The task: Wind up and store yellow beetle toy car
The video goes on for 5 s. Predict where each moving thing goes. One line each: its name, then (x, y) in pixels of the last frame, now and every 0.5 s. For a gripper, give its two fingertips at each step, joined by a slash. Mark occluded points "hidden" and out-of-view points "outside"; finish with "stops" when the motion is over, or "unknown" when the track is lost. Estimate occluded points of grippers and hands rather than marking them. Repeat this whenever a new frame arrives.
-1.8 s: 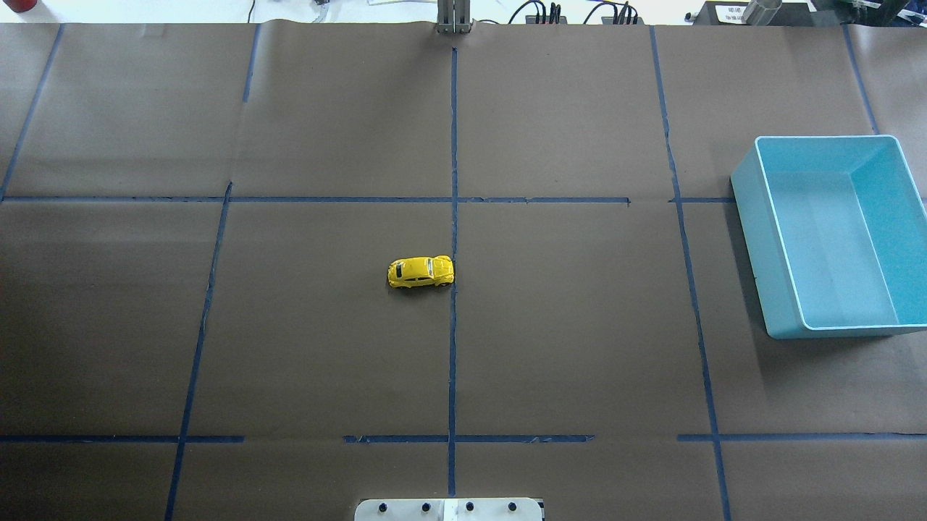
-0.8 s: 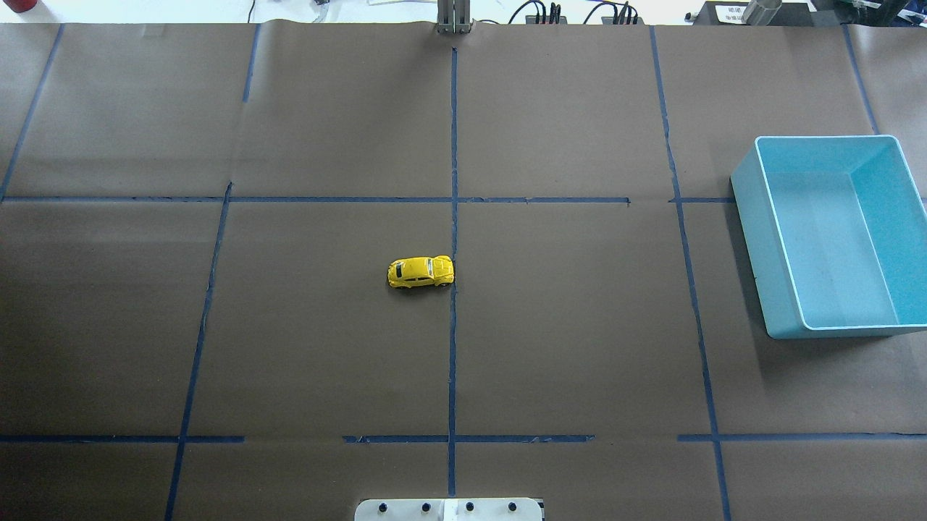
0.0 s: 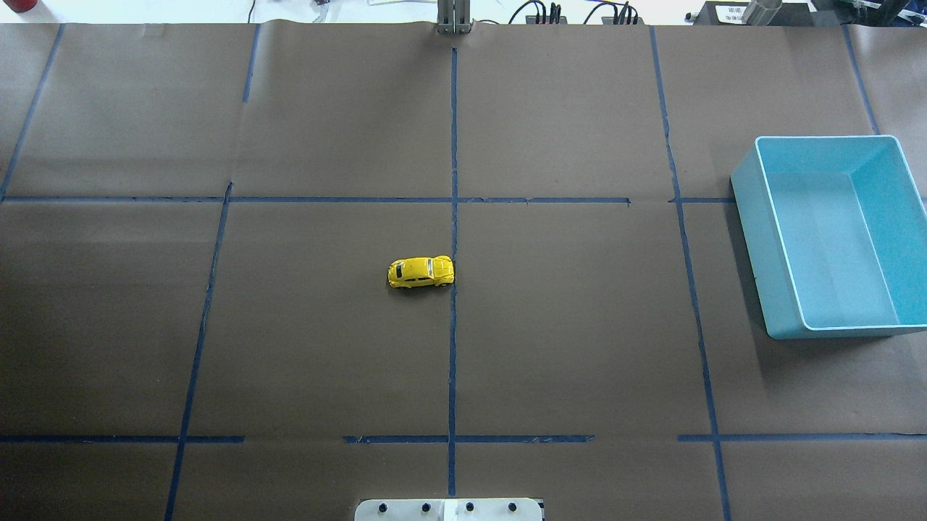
robot's left gripper: outside (112, 149)/(140, 189) (247, 149)/(267, 194) (365, 199)/(376, 251) (421, 229)/(428, 279) (439, 233)/(444, 281) (441, 237)/(447, 285) (439, 237)/(444, 285) (440, 245)/(444, 291) stops

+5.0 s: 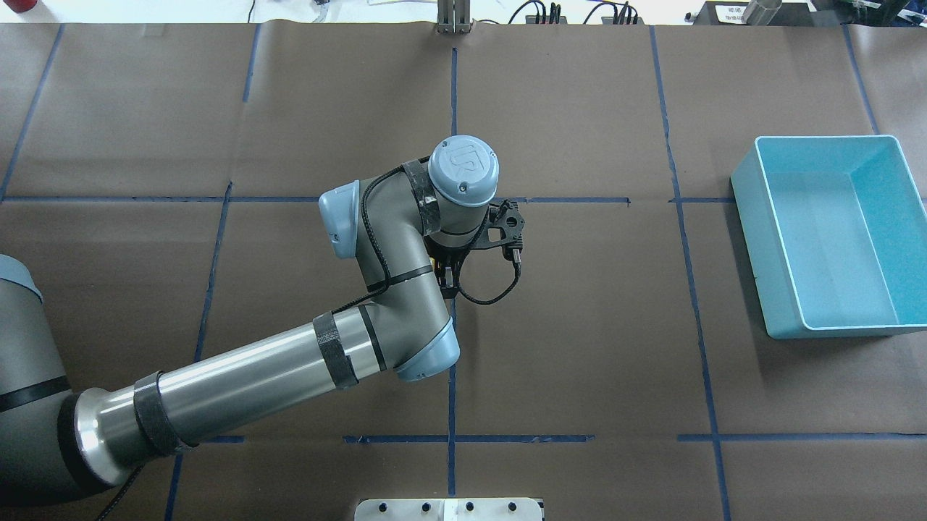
yellow beetle toy car: (420, 272) (420, 272) (443, 273) (459, 276) (464, 281) (466, 285) (458, 288) (441, 290) (421, 292) (407, 292) (428, 291)
robot's left gripper: (439, 250)/(442, 290) (441, 253)/(443, 284) (461, 253)/(462, 281) (490, 268)/(490, 297) (489, 270)/(487, 299) (491, 271)/(490, 300) (482, 275)/(480, 303) (465, 277)/(463, 305) (446, 281)/(443, 309) (431, 279)/(429, 307) (418, 275)/(414, 317)

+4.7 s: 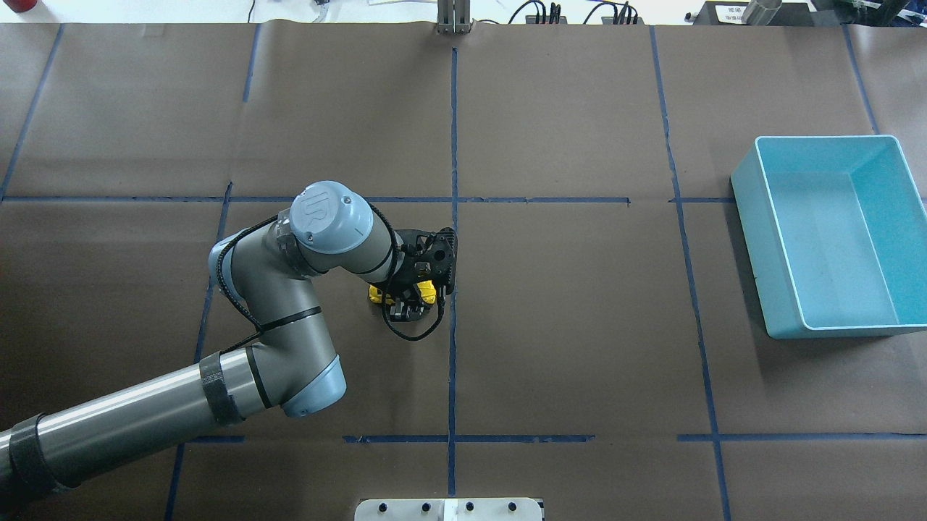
yellow beetle toy car: (403, 292) (440, 291) (582, 288) (714, 285) stops
robot's left gripper: (428, 280)/(425, 308) (409, 271)/(405, 320) (365, 257)/(358, 309) (285, 226)/(277, 279) (116, 191)/(119, 245) outside outside outside outside stops
robot's right gripper: outside outside outside outside outside outside (861, 220)/(904, 191) (796, 220)/(830, 181) (756, 240)/(770, 187) (736, 279)/(733, 224) (728, 293)/(722, 240)

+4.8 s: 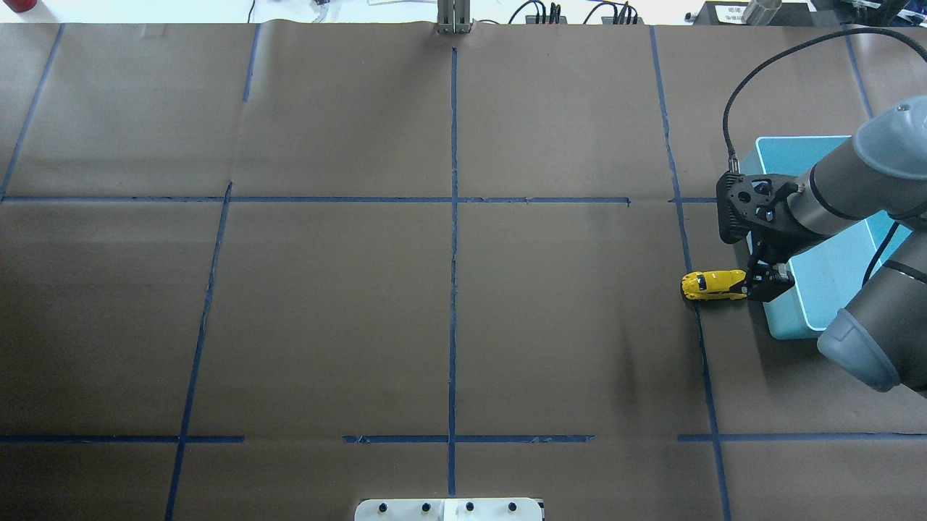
yellow beetle toy car: (716, 285) (716, 285) (716, 285) (716, 286) (716, 287) (716, 288) (715, 281) (716, 247) (751, 203) (833, 193) (863, 209)
robot's right gripper: (730, 291)/(724, 237) (724, 300)/(715, 249) (717, 305)/(708, 255) (717, 306)/(709, 256) (718, 311)/(709, 263) (714, 315)/(705, 271) (712, 299)/(705, 274) (705, 263)/(700, 240) (739, 212)/(735, 186) (840, 204)/(833, 179) (861, 222)/(853, 199)

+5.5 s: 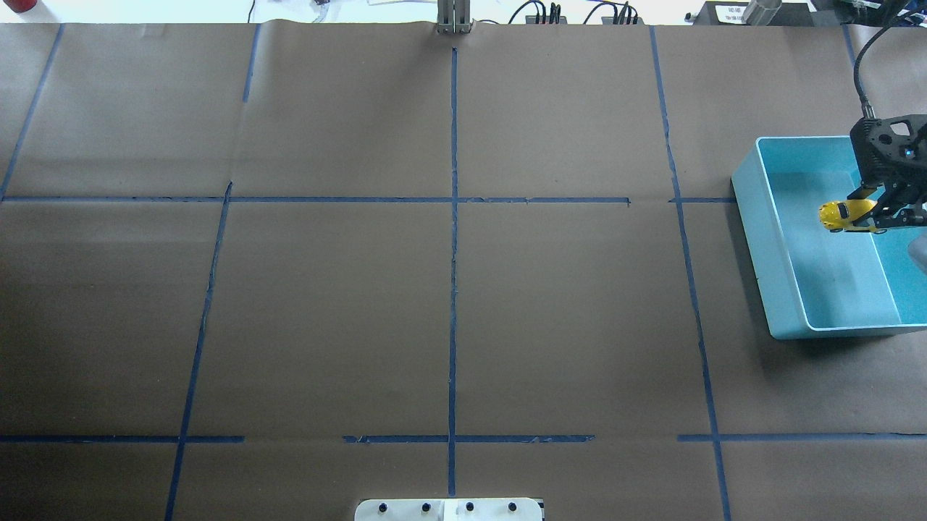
yellow beetle toy car: (855, 216) (833, 239) (819, 249) stops
robot's right gripper: (849, 228)/(842, 207) (828, 248)/(823, 228) (810, 259)/(805, 239) (814, 267)/(802, 226) (856, 236)/(849, 187) outside outside outside stops

